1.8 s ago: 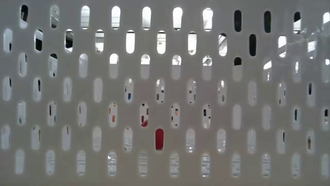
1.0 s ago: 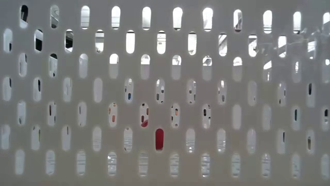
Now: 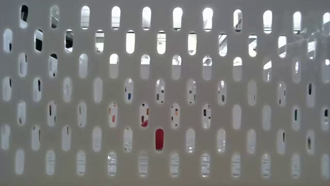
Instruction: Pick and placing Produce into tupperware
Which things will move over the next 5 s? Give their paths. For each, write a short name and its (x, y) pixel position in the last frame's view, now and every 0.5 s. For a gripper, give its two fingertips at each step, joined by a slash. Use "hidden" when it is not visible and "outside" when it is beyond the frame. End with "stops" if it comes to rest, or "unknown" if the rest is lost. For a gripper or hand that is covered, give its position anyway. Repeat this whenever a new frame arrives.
dark red fruit: (157, 135) (157, 135) (157, 135) (157, 135) (157, 135) (157, 135) (157, 135) (157, 135) (157, 135) (135, 131) (132, 133)
small red fruit: hidden hidden hidden hidden hidden hidden hidden (164, 31) (184, 80) (195, 127) (210, 127)
black gripper: outside outside outside outside outside outside outside (163, 23)/(174, 33) (183, 78)/(190, 89) (180, 85)/(190, 93) outside

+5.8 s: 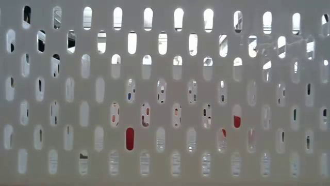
black gripper: outside outside outside outside outside (219, 70)/(237, 75) (218, 74)/(235, 80) (215, 82)/(230, 87) (214, 86)/(228, 91) (212, 87)/(226, 93) (208, 89)/(225, 95)

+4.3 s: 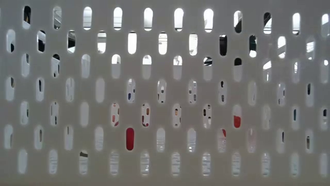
black gripper: (212, 87)/(227, 92) (210, 88)/(226, 94) (205, 90)/(223, 97) (201, 91)/(222, 98) (202, 91)/(221, 98) (199, 89)/(214, 95) (191, 76)/(204, 82) (185, 53)/(198, 60) (179, 30)/(192, 38) outside outside

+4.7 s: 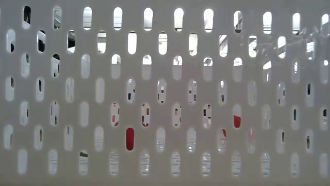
red bell pepper: hidden hidden hidden hidden hidden hidden hidden hidden (178, 1) (171, 8) (163, 17)
black gripper: outside outside outside outside outside outside outside outside (173, 9)/(179, 19) (166, 17)/(173, 27) (156, 28)/(164, 38)

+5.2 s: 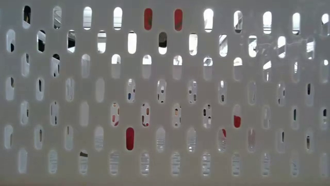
dark red fruit: (129, 135) (129, 135) (129, 135) (129, 135) (129, 135) (129, 135) (129, 135) (126, 135) (118, 135) stops
red bell pepper: (162, 19) (158, 32) (154, 47) (152, 59) (148, 60) (148, 67) (148, 75) (162, 90) (210, 112) (283, 116) (283, 116)
black gripper: (155, 29)/(163, 40) (152, 44)/(162, 49) (150, 58)/(161, 59) (148, 71)/(159, 71) (146, 72)/(158, 72) (146, 79)/(158, 79) (146, 86)/(159, 87) (148, 92)/(162, 93) (150, 94)/(166, 93) (157, 100)/(167, 99) (154, 94)/(164, 93)

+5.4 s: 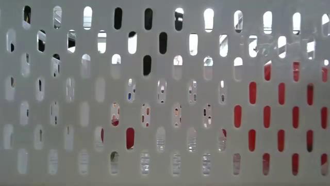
black gripper: (143, 76)/(157, 75) outside outside outside outside outside outside outside outside (279, 42)/(290, 45) (299, 45)/(311, 52)

